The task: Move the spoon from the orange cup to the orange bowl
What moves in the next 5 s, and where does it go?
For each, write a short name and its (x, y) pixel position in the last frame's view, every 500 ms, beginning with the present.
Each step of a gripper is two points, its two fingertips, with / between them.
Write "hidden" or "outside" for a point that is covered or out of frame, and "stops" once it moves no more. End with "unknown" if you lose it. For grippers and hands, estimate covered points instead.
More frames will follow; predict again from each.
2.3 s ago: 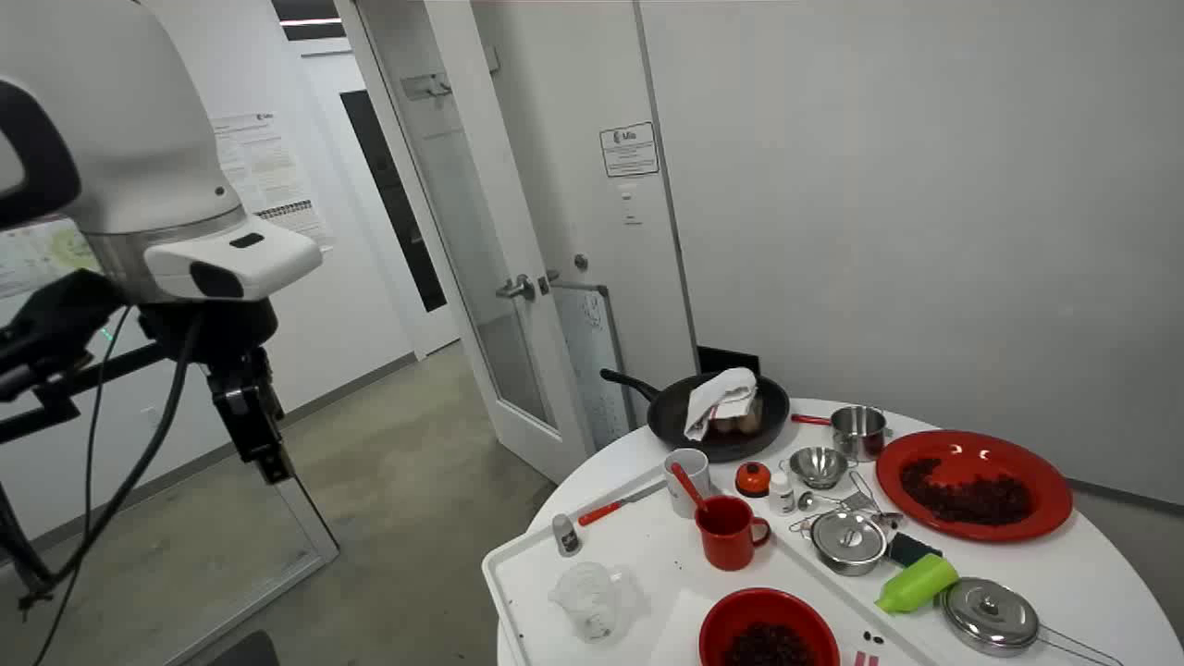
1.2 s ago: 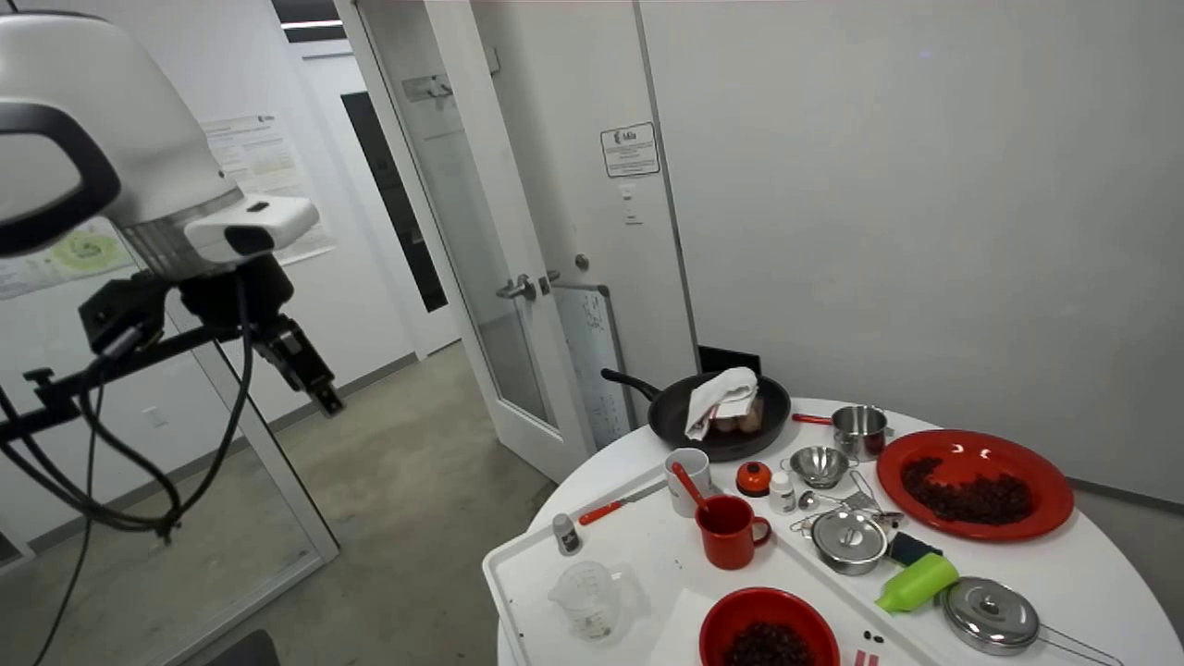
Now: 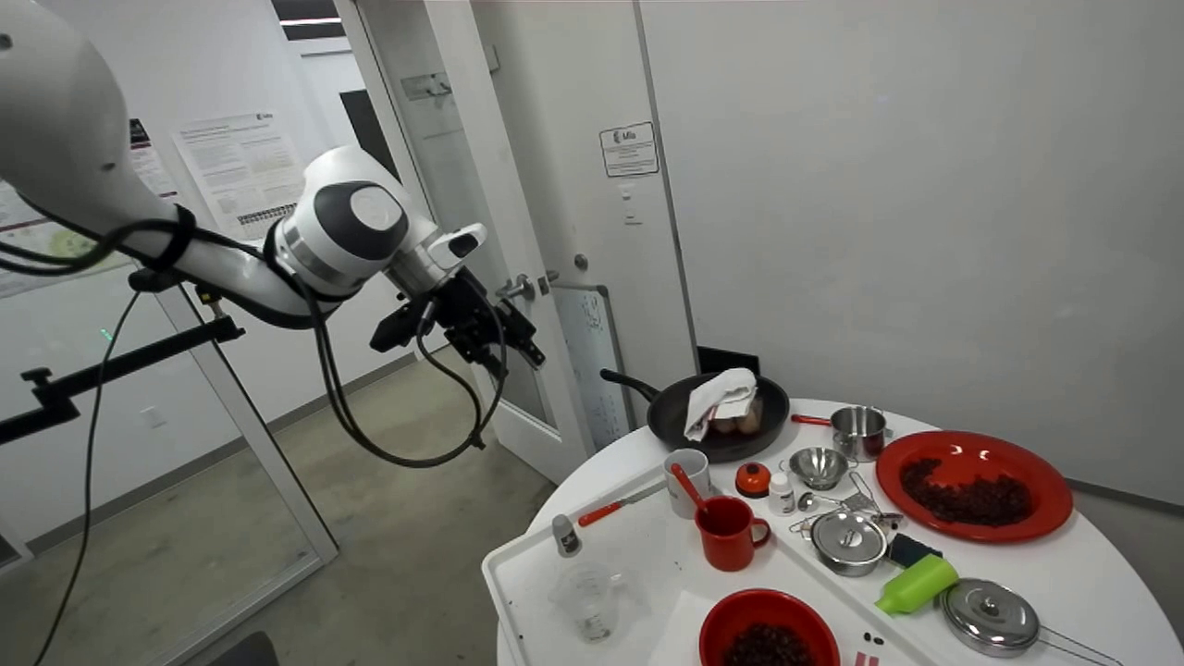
spoon with red-orange handle: (703, 505) (703, 505) (703, 505) (703, 505) (703, 505) (703, 505) (703, 505) (703, 505) (703, 505) (707, 498) (699, 453)
gripper: (543, 365)/(508, 375) (550, 387)/(518, 388) (581, 407)/(555, 401) (616, 425)/(589, 419) (658, 436)/(629, 431) (672, 456)/(644, 450) (685, 473)/(656, 466) (688, 473)/(663, 467) (683, 473)/(674, 470) (681, 463)/(676, 462) (676, 413)/(671, 411)

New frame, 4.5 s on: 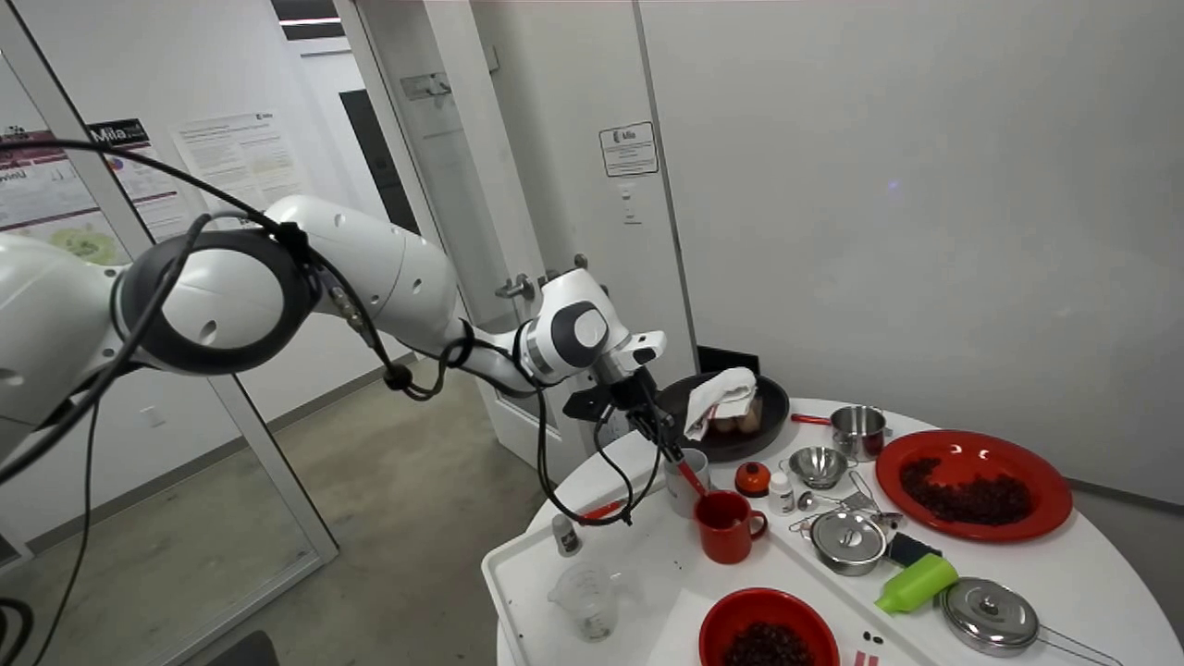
spoon with red-orange handle: (707, 498) (698, 450) (689, 402) (685, 391) (668, 434) (664, 500) (679, 549) (689, 555) (709, 573) (726, 596) (732, 607)
gripper: (681, 461)/(676, 460) (676, 408)/(671, 407) (661, 363)/(656, 362) (651, 349)/(646, 347) (637, 382)/(633, 379) (631, 444)/(628, 440) (646, 487)/(643, 483) (655, 496)/(652, 493) (674, 511)/(669, 507) (690, 534)/(686, 529) (700, 554)/(695, 548)

